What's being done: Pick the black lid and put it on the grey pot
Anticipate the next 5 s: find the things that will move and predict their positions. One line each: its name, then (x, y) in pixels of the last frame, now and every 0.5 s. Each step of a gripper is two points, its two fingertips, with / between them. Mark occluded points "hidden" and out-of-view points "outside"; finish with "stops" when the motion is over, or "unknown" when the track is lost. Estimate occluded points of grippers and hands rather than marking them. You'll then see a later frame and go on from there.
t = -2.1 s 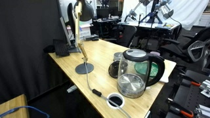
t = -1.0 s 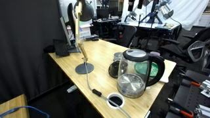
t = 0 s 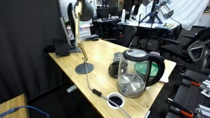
gripper: (134, 14)/(127, 18) (125, 33)/(119, 41) (119, 43)/(114, 52) (120, 45)/(114, 54) (119, 58)/(115, 68) (117, 58)/(113, 68) (117, 60)/(114, 71) (116, 63)/(114, 75) (116, 63)/(114, 75) (116, 65)/(113, 77) (114, 63)/(112, 75)

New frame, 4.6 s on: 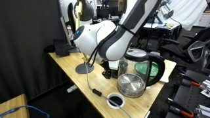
black-rimmed glass lid: (116, 69) (116, 69) hidden hidden hidden hidden hidden hidden (113, 65) (111, 57) (113, 55)
gripper: (115, 65)/(113, 77) (114, 62)/(112, 74) (116, 61)/(115, 73) (118, 63)/(118, 75) (118, 64)/(118, 76) (115, 65)/(114, 75) (114, 66)/(114, 72) (113, 66)/(113, 70) (110, 63)/(110, 67) (108, 49)/(106, 53) (114, 51)/(111, 53)

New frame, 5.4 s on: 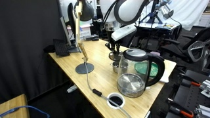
black-rimmed glass lid: (116, 56) (116, 56) (116, 53) (113, 52) (115, 49) (117, 49) (117, 50) (119, 51) (121, 52) stops
gripper: (117, 51)/(114, 53) (117, 52)/(114, 54) (119, 49)/(115, 50) (115, 49)/(112, 49) (118, 46)/(114, 46) (118, 46)/(115, 46) (119, 46)/(115, 47) (122, 47)/(119, 47) (124, 50)/(120, 50) stops

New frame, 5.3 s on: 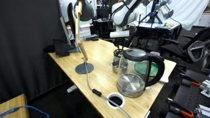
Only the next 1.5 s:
gripper: (123, 50)/(119, 50) (123, 52)/(119, 52) (124, 50)/(115, 50) (125, 44)/(115, 44)

